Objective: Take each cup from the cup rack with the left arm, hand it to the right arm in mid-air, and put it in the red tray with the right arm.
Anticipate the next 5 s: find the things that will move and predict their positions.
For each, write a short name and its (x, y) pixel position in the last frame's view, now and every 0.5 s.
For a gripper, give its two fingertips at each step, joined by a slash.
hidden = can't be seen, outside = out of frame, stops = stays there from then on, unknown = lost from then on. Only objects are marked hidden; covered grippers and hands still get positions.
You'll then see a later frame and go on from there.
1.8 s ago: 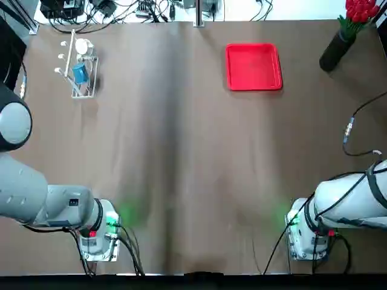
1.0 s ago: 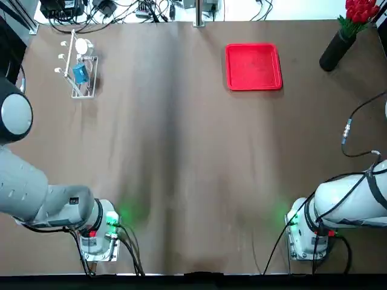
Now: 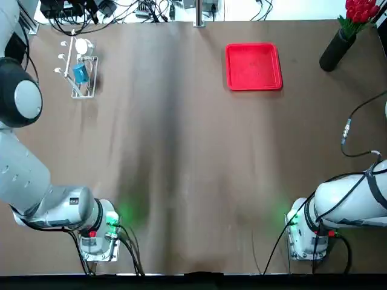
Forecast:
left gripper: (97, 24)/(86, 18) (97, 41)/(88, 34) (96, 58)/(90, 49) (87, 63)/(87, 52) (80, 68)/(85, 56) (80, 70)/(85, 59) (79, 71)/(84, 61) (79, 73)/(83, 62) (78, 73)/(83, 62) stops

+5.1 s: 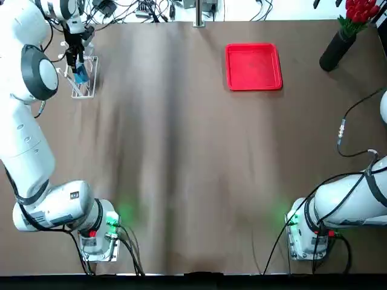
left gripper: (75, 73)/(82, 62) (76, 74)/(83, 63) (76, 74)/(84, 64) (79, 68)/(83, 58) (82, 63)/(77, 53) (85, 64)/(74, 53) (86, 67)/(73, 57) (86, 70)/(73, 61) (85, 72)/(73, 63) stops

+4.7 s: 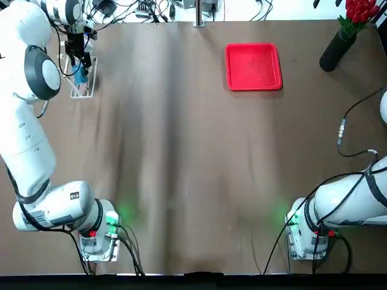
blue cup: (79, 74) (79, 74) (80, 74) (80, 74) (80, 74) (78, 71) (77, 68) (77, 64) (102, 61) (126, 57) (157, 50)
left gripper: (86, 75)/(73, 65) (86, 75)/(74, 66) (85, 76)/(74, 66) (85, 76)/(74, 66) (85, 76)/(74, 66) (83, 73)/(73, 63) (82, 69)/(71, 59) (83, 65)/(71, 56) (107, 59)/(95, 55) (131, 53)/(119, 54) (161, 43)/(150, 50)

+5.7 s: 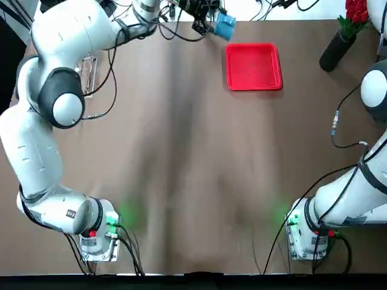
blue cup: (224, 27) (236, 9) (238, 6) (239, 5) (240, 4) (241, 2) (248, 7) (253, 16) (265, 25) (270, 36) (268, 45)
left gripper: (226, 15)/(215, 32) (229, 1)/(227, 17) (231, 0)/(229, 15) (229, 0)/(227, 13) (225, 0)/(223, 11) (222, 0)/(219, 9) (184, 5)/(185, 15) (145, 21)/(136, 24) (111, 32)/(101, 27) (96, 37)/(90, 28) (92, 40)/(86, 30)
right gripper: (272, 6)/(275, 0) (258, 3)/(260, 0) (249, 2)/(250, 0) (244, 3)/(246, 0) (244, 4)/(245, 0) (243, 4)/(244, 0) (251, 9)/(250, 1) (255, 18)/(253, 9) (270, 26)/(263, 18) (275, 35)/(265, 29) (274, 42)/(264, 38)

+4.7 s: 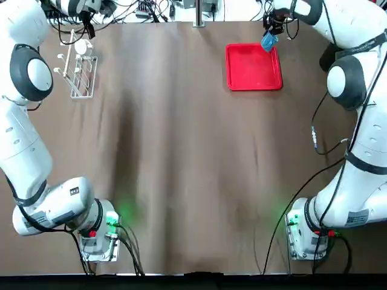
blue cup: (269, 42) (268, 48) (268, 54) (268, 58) (267, 61) stops
left gripper: (92, 39)/(86, 29) (92, 41)/(86, 31) (93, 44)/(86, 34) (93, 48)/(86, 37) (93, 53)/(85, 40) (92, 55)/(84, 41) (91, 57)/(83, 42) (90, 58)/(82, 43) stops
right gripper: (275, 39)/(264, 35) (274, 45)/(263, 42) (274, 52)/(264, 48) (275, 54)/(262, 49) (276, 56)/(260, 51) (276, 52)/(261, 44) (286, 30)/(268, 24) (294, 16)/(299, 13) (299, 9)/(319, 7) stops

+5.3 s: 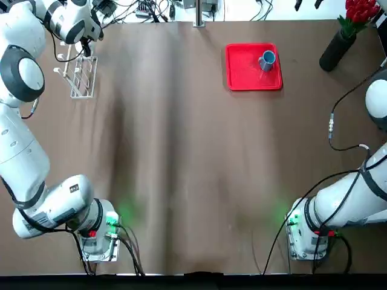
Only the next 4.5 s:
white cup: (85, 47) (84, 44) (82, 41) (81, 38) (79, 34) (84, 36) (106, 44) (134, 49) (161, 47) (185, 36)
left gripper: (88, 56)/(82, 44) (87, 53)/(81, 41) (87, 50)/(81, 38) (85, 46)/(79, 35) (83, 42)/(77, 31) (89, 44)/(83, 33) (109, 50)/(105, 39) (137, 53)/(134, 42) (163, 47)/(158, 39) (188, 33)/(179, 29)
right gripper: (296, 10)/(316, 8) (300, 6)/(321, 4) (303, 3)/(324, 2) (305, 2)/(325, 1) outside (296, 2)/(316, 1) (291, 2)/(311, 2) (289, 10)/(297, 1) (268, 13)/(272, 0) (250, 9)/(253, 0)

